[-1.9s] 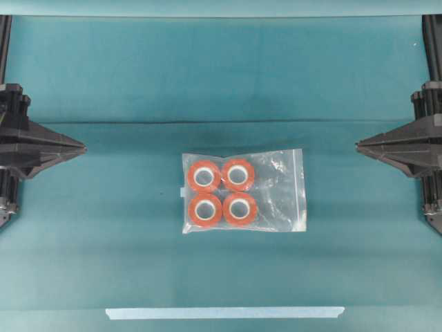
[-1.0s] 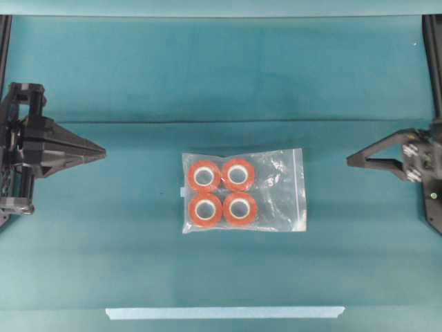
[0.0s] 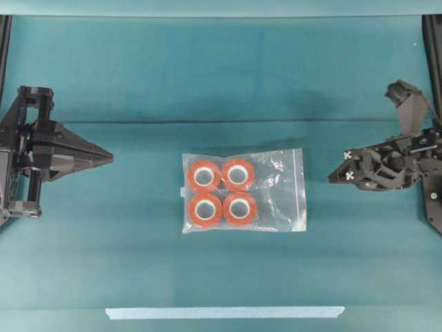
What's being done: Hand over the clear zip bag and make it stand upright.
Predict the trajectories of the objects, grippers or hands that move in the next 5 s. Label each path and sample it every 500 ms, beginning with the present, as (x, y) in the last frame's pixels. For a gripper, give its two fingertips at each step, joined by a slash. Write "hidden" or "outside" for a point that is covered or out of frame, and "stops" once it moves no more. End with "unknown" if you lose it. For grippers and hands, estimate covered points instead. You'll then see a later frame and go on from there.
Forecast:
clear zip bag with orange tape rolls: (244, 192) (244, 192) (244, 192) (244, 192) (244, 192) (244, 192) (244, 192) (241, 191) (244, 184) (252, 174) (259, 163)
robot's right gripper: (331, 177)/(335, 178) (311, 179)/(341, 184) (294, 179)/(319, 185) (278, 180)/(303, 185) (270, 184)/(295, 189) (270, 188)/(294, 194) (287, 191)/(296, 193) (288, 187)/(290, 188) (274, 180)/(277, 179) (284, 163)/(287, 161) (272, 138)/(276, 136)

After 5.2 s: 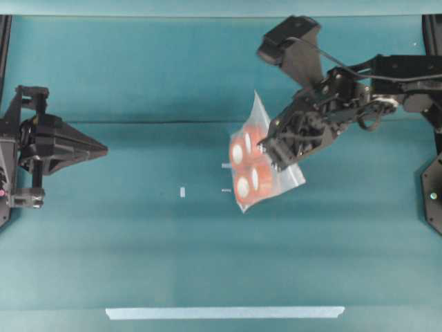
clear zip bag with orange tape rolls: (262, 159) (264, 162) (254, 168) (245, 170) (236, 176) stops
robot's left gripper: (110, 149)/(110, 149) (110, 149)/(110, 149) (110, 149)/(110, 150) (110, 131)/(109, 178) (110, 134)/(109, 181) (109, 135)/(109, 181) (109, 135)/(109, 181) (109, 134)/(109, 180) (113, 136)/(113, 181) (140, 143)/(140, 187) (165, 158)/(167, 197)
robot's right gripper: (269, 141)/(272, 138) (265, 144)/(267, 140) (247, 151)/(248, 147) (244, 162)/(245, 157) (234, 163)/(234, 158) (229, 164)/(228, 159) (230, 157)/(229, 152) (229, 157)/(228, 152) (228, 158)/(228, 153) (228, 160)/(228, 155) (229, 161)/(228, 156)

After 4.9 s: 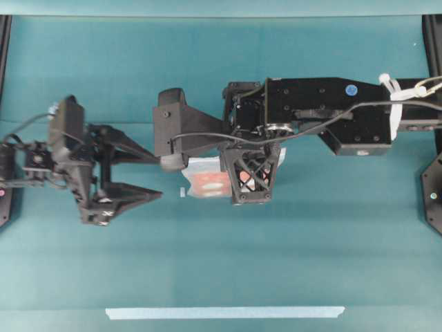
robot's left gripper: (162, 155)/(163, 195) (188, 169)/(193, 209) (197, 166)/(203, 204) (216, 166)/(224, 204) (224, 162)/(232, 199) (227, 165)/(235, 197) (231, 180)/(233, 191) (231, 181)/(232, 193) (230, 182)/(231, 194) (227, 183)/(228, 195) (226, 183)/(227, 195)
robot's right gripper: (229, 161)/(229, 156) (228, 162)/(228, 157) (229, 163)/(229, 158) (230, 163)/(229, 158) (231, 164)/(231, 159) (230, 164)/(230, 159) (231, 165)/(231, 160) (231, 165)/(231, 160) (235, 189)/(234, 161) (239, 207)/(239, 158) (266, 197)/(270, 147)

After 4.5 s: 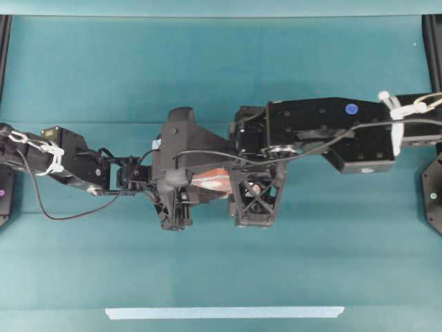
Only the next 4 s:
robot's right gripper: (239, 208)/(239, 159) (265, 197)/(269, 148) (289, 198)/(294, 148) (290, 200)/(293, 150) (298, 195)/(301, 144) stops

